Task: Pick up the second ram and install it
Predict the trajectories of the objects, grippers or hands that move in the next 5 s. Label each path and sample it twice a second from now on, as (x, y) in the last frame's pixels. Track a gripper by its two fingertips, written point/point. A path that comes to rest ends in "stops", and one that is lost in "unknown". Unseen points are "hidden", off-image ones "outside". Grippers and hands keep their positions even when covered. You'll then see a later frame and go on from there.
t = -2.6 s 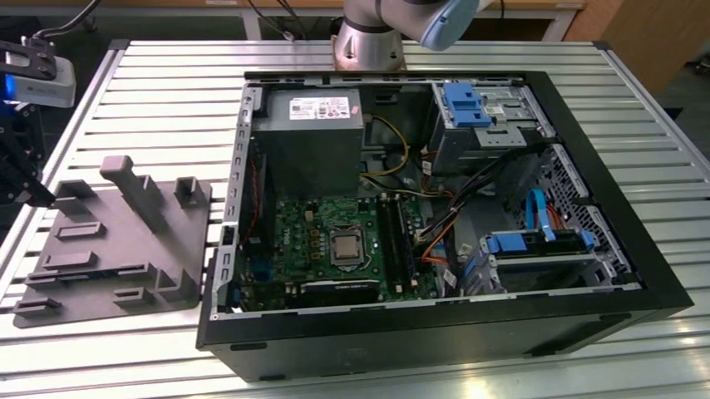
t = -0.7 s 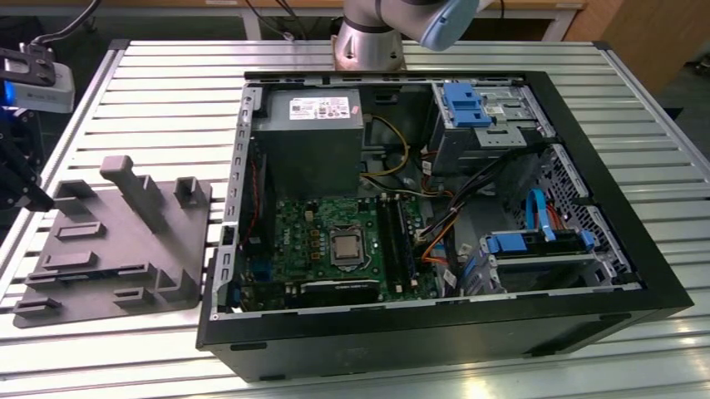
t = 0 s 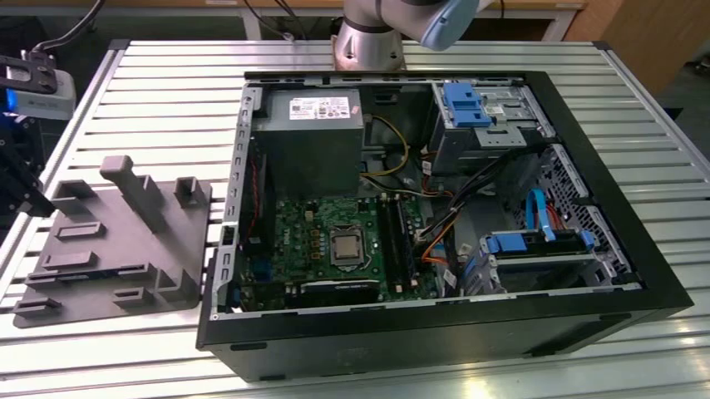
gripper: (46, 218)/(45, 218) (46, 221)/(46, 221) (47, 221)/(46, 221) (48, 222)/(48, 222) (49, 223)/(49, 223) (50, 224)/(50, 224) (51, 224)/(51, 225) (52, 225)/(52, 226) stops

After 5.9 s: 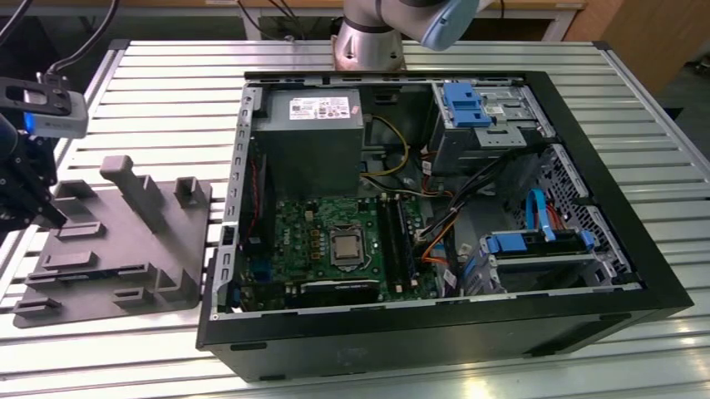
gripper: (57, 229)/(57, 230) (58, 230)/(58, 231) (59, 231)/(59, 231) (61, 232)/(60, 232) (62, 233)/(61, 233) (63, 234)/(62, 234) (64, 235)/(64, 235) (65, 235)/(65, 236) stops

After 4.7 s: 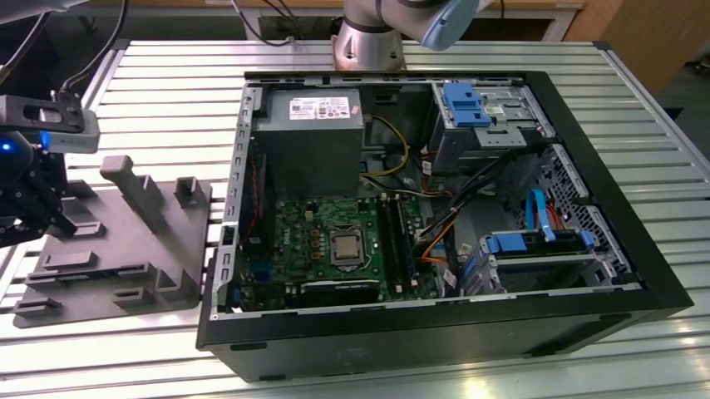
gripper: (68, 238)/(68, 238) (70, 239)/(69, 240) (71, 242)/(71, 242) (70, 245)/(70, 246) (70, 248)/(70, 248) (70, 250)/(70, 251) (70, 253)/(70, 254) (70, 255)/(70, 256) (70, 257)/(70, 258) stops

